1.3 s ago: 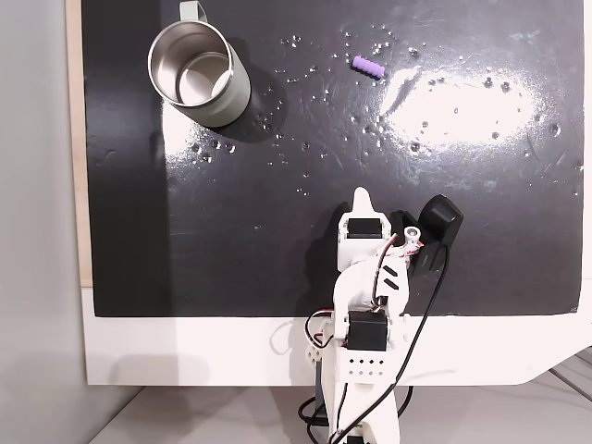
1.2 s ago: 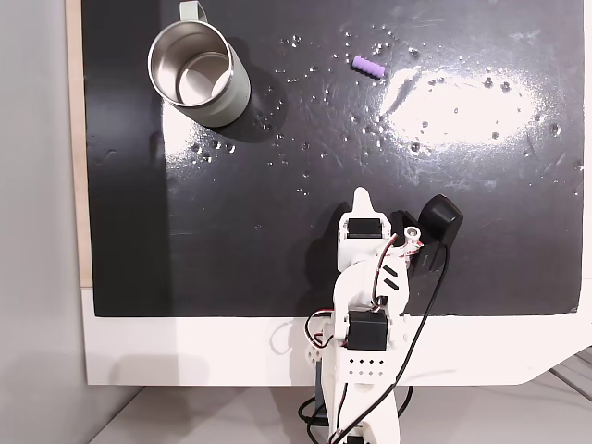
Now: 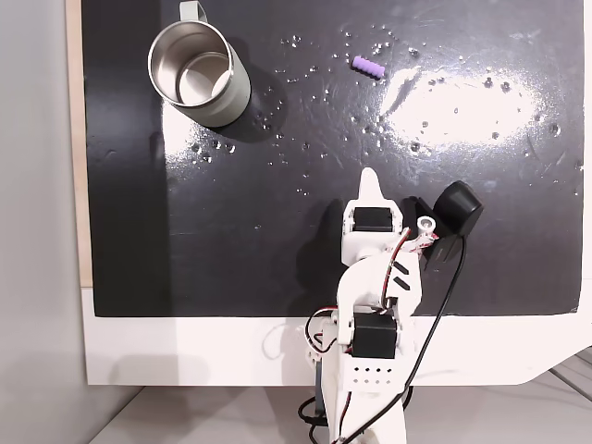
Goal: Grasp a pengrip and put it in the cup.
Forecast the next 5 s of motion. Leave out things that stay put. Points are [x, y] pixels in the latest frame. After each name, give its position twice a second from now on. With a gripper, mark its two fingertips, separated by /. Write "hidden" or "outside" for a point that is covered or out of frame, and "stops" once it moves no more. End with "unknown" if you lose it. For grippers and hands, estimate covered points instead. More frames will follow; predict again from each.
purple pen grip: [368, 67] [368, 67] [368, 67] [368, 67] [368, 67] [368, 67] [368, 67] [369, 65] [363, 28] hidden hidden
gripper: [369, 177]/[369, 177] [379, 108]/[379, 108] [403, 55]/[403, 55] [389, 56]/[392, 45] [376, 73]/[385, 41] [377, 83]/[386, 54] [378, 81]/[382, 69] [379, 78]/[379, 78] [372, 41]/[373, 40] [313, 7]/[313, 5] [165, 47]/[164, 45]

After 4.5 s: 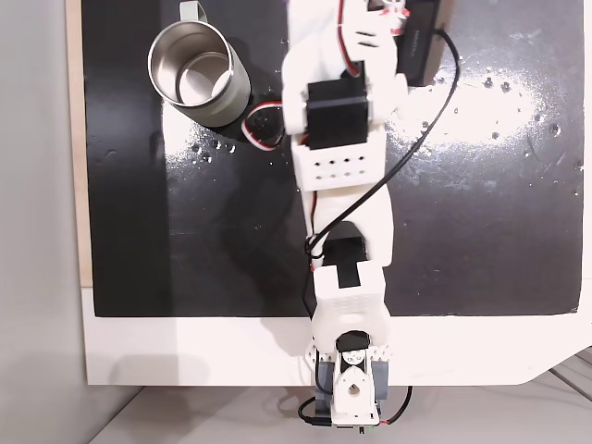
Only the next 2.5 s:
gripper: [313, 7]/[313, 5] [165, 47]/[164, 45] [213, 37]/[212, 36] [190, 60]/[190, 59] [190, 64]/[177, 38] [191, 65]/[176, 37]

